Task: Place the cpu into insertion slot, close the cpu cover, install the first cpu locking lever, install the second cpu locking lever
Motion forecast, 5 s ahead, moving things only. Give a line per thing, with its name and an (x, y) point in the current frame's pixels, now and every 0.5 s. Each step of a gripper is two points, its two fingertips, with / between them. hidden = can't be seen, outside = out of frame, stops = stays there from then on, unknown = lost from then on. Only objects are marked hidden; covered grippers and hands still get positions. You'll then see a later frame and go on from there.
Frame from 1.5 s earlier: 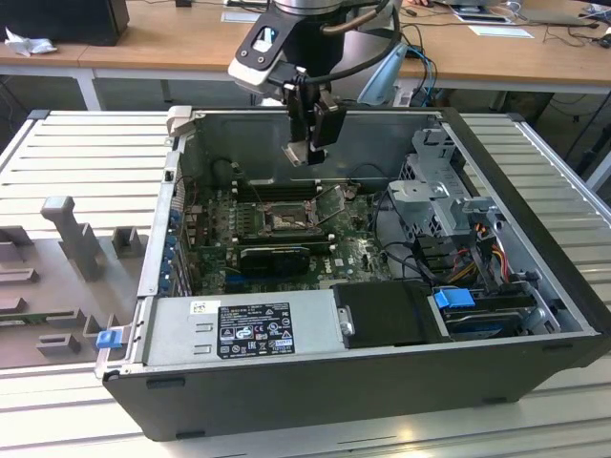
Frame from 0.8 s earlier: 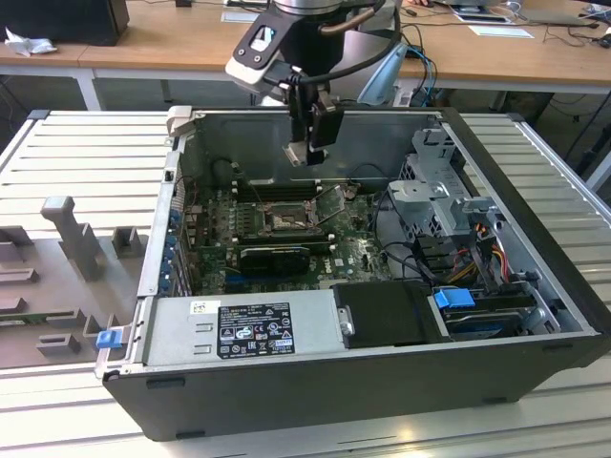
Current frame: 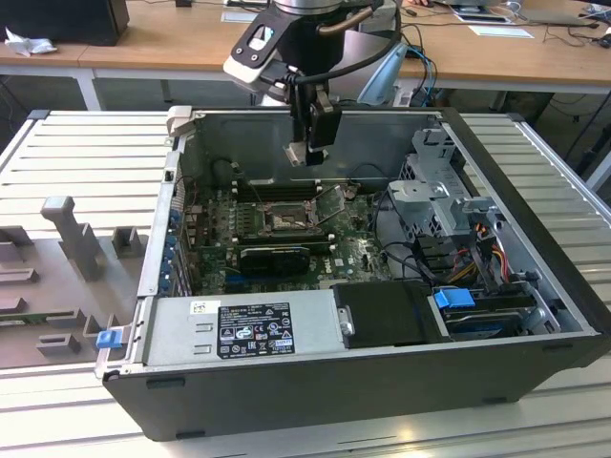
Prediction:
square silver CPU chip: (306, 153) (306, 153) (307, 153) (307, 154) (307, 154) (307, 154) (308, 154) (308, 156) (306, 159) (304, 163) (302, 166)
gripper: (313, 165)/(302, 145) (313, 165)/(303, 145) (312, 165)/(304, 145) (312, 165)/(304, 145) (312, 166)/(304, 145) (312, 166)/(305, 145) (311, 166)/(305, 146) (311, 167)/(306, 147) (309, 170)/(307, 149) (307, 175)/(304, 154) (304, 178)/(302, 157)

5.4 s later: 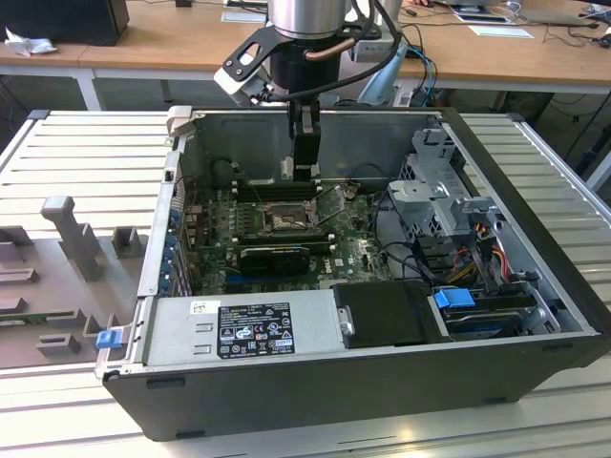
square silver CPU chip: (301, 169) (298, 172) (296, 177) (294, 182) (294, 188) (295, 193) (296, 197) (297, 200) (295, 203) (293, 206) (292, 208)
gripper: (302, 181)/(300, 160) (299, 185)/(297, 164) (297, 188)/(295, 167) (295, 195)/(294, 174) (295, 201)/(293, 180) (296, 205)/(293, 184) (299, 208)/(296, 188) (298, 212)/(295, 192) (297, 215)/(294, 195) (293, 218)/(290, 198) (290, 221)/(287, 201)

